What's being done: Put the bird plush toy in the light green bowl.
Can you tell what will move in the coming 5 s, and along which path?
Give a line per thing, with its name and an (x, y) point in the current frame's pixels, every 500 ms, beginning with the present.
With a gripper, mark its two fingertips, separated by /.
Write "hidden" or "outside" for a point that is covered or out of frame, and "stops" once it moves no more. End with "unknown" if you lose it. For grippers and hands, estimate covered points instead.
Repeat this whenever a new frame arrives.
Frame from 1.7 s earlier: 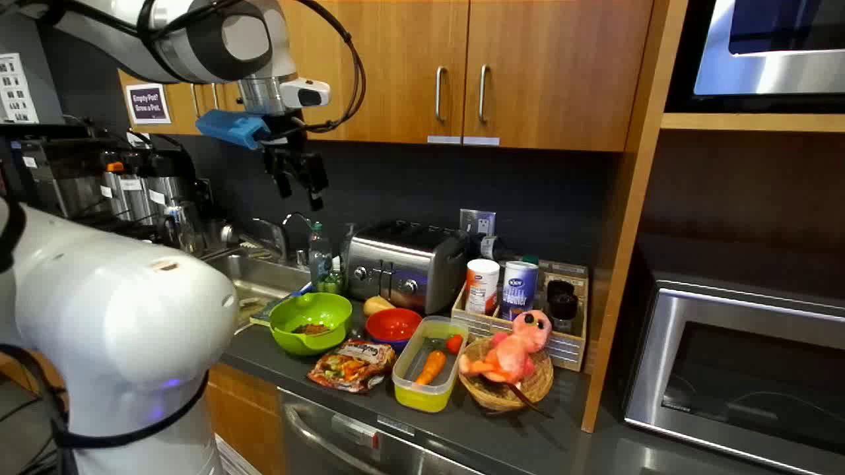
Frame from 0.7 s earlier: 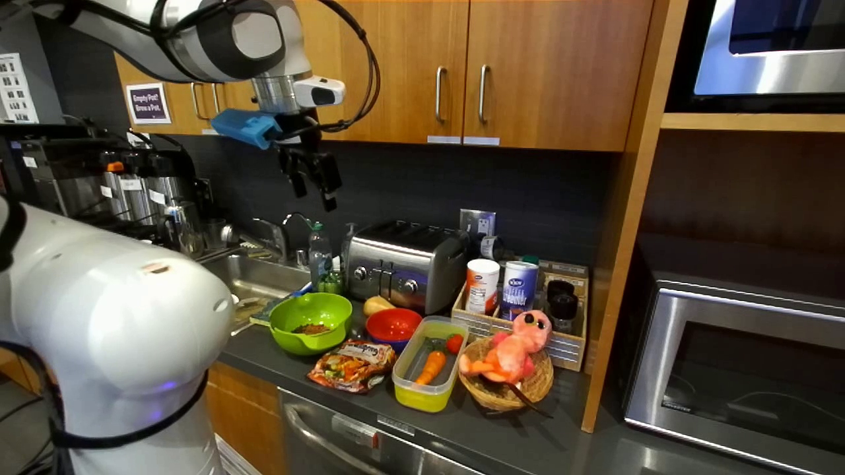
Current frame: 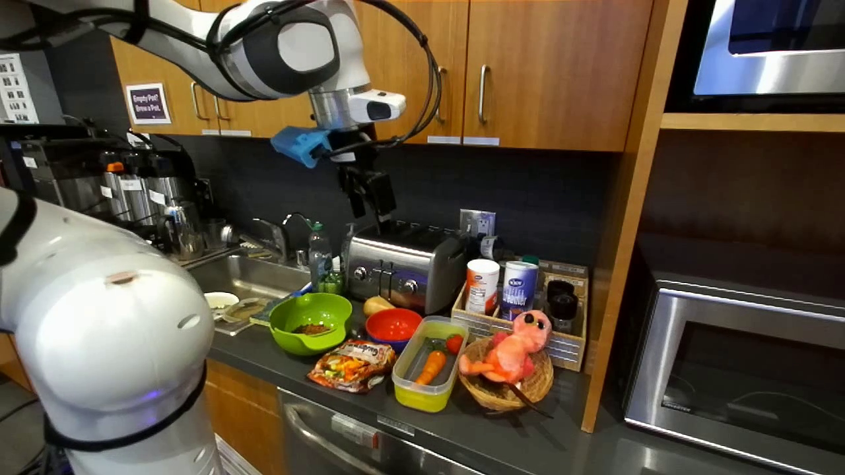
gripper: (386, 233)/(362, 218) (429, 258)/(404, 242) (449, 262)/(425, 245) (480, 284)/(457, 263) (501, 305)/(478, 283) (500, 318)/(480, 296) (510, 337)/(491, 313) (507, 338)/(491, 313) (508, 337)/(492, 312) (507, 338)/(491, 313) (508, 348)/(489, 323)

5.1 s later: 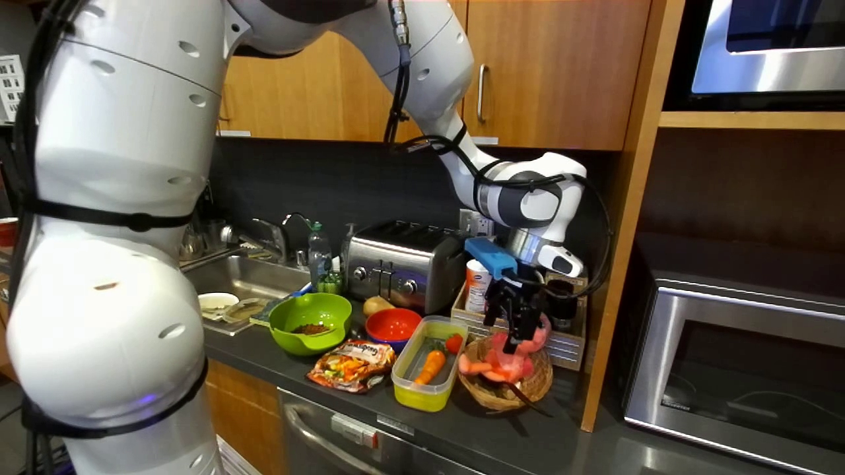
pink bird plush toy: (512, 350) (512, 350) (512, 352) (511, 351) (511, 350) (509, 348) (507, 347) (499, 350) (489, 348) (473, 333) (452, 313)
gripper: (507, 352)/(488, 327) (501, 368)/(478, 341) (496, 372)/(476, 352) (489, 367)/(485, 363) (488, 365)/(486, 363) (489, 359)/(487, 357) (483, 350)/(482, 349) (480, 342)/(479, 340) (481, 328)/(480, 327) (465, 311)/(463, 310) (442, 290)/(441, 290)

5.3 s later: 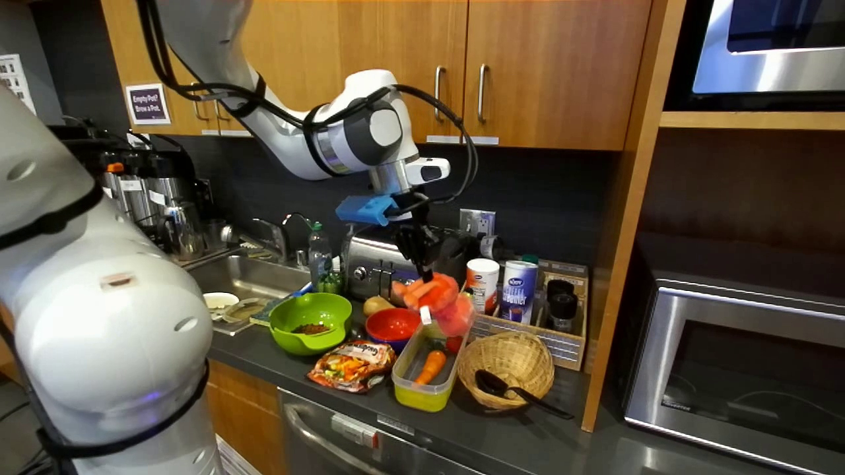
pink bird plush toy: (437, 301) (412, 293) (387, 285) (353, 287) (319, 280) (311, 285) (312, 301) (307, 318) stops
gripper: (428, 280)/(427, 280) (404, 270)/(403, 270) (377, 265)/(375, 265) (343, 267)/(342, 268) (306, 260)/(304, 261) (301, 263)/(300, 264) (307, 282)/(305, 282) (312, 286)/(303, 288) (320, 279)/(294, 283) (328, 278)/(296, 283) (344, 298)/(313, 300)

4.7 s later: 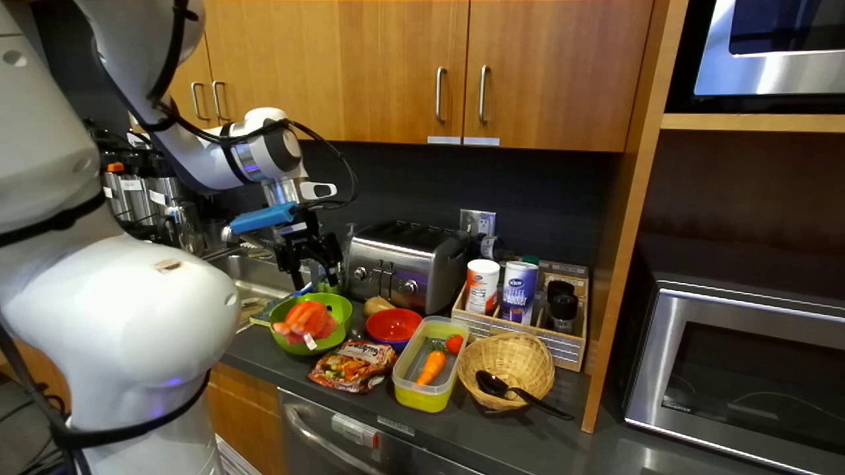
pink bird plush toy: (305, 322) (305, 322) (305, 322) (305, 322) (305, 322) (305, 322) (304, 323) (302, 325) (300, 326) (299, 313) (299, 300)
gripper: (335, 285)/(303, 288) (345, 300)/(314, 301) (329, 293)/(296, 294) (327, 295)/(290, 294) (327, 297)/(289, 295) (317, 306)/(278, 296) (321, 310)/(280, 301) (321, 324)/(283, 317) (311, 329)/(292, 326) (307, 312)/(292, 310) (302, 296)/(287, 294)

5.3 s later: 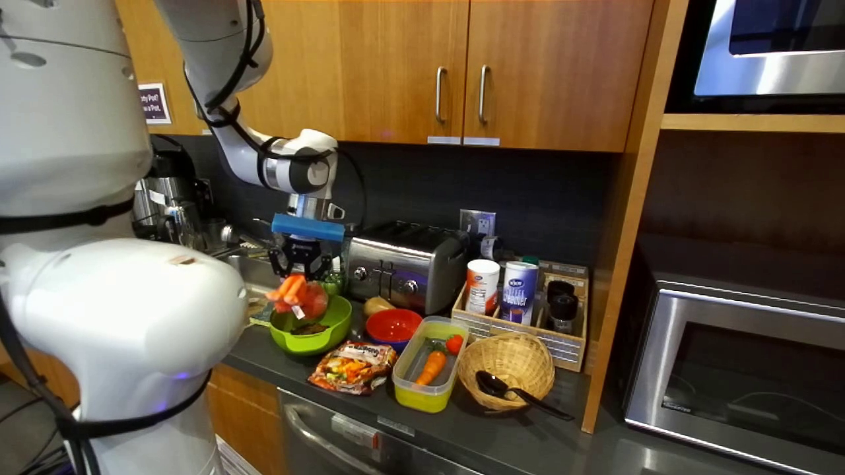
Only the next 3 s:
pink bird plush toy: (300, 297) (300, 312) (299, 320) stops
gripper: (303, 294)/(288, 293) (309, 295)/(288, 292) (321, 294)/(283, 289) (321, 296)/(283, 290) (316, 279)/(278, 271) (327, 264)/(294, 253) (345, 270)/(315, 259)

